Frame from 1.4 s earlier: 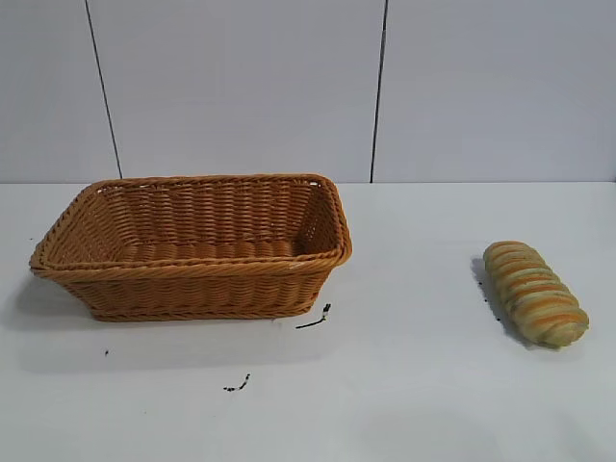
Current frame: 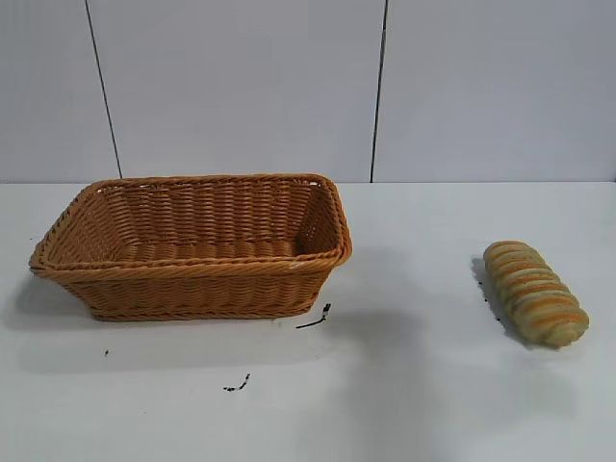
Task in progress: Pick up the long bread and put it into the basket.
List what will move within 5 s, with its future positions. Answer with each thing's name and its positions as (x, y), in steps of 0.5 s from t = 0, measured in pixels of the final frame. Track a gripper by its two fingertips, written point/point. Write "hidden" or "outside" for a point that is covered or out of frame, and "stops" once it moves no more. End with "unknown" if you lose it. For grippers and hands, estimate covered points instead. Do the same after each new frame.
long striped bread: (535, 294) (535, 294) (536, 294) (540, 291) (538, 292) (535, 249) (521, 144) (368, 92) (213, 139) (200, 189) (188, 237)
black robot gripper: outside (494, 220)/(585, 218) (481, 261)/(567, 257) (476, 291)/(559, 283) (500, 292)/(548, 285) (514, 246)/(540, 238) (501, 140)/(529, 132) (354, 94)/(375, 85) (209, 150)/(223, 140) (196, 200)/(211, 190) (195, 227)/(218, 209)

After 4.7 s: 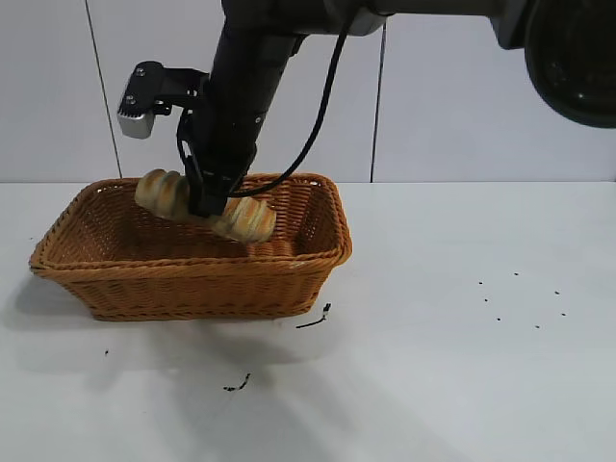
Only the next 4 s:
long striped bread: (205, 206) (179, 252) stops
black robot gripper: (200, 217)/(216, 206) (192, 228)/(220, 207) (181, 129)/(232, 101) (334, 94)/(398, 87) (423, 82)/(494, 79) (512, 70)/(591, 70) outside outside outside

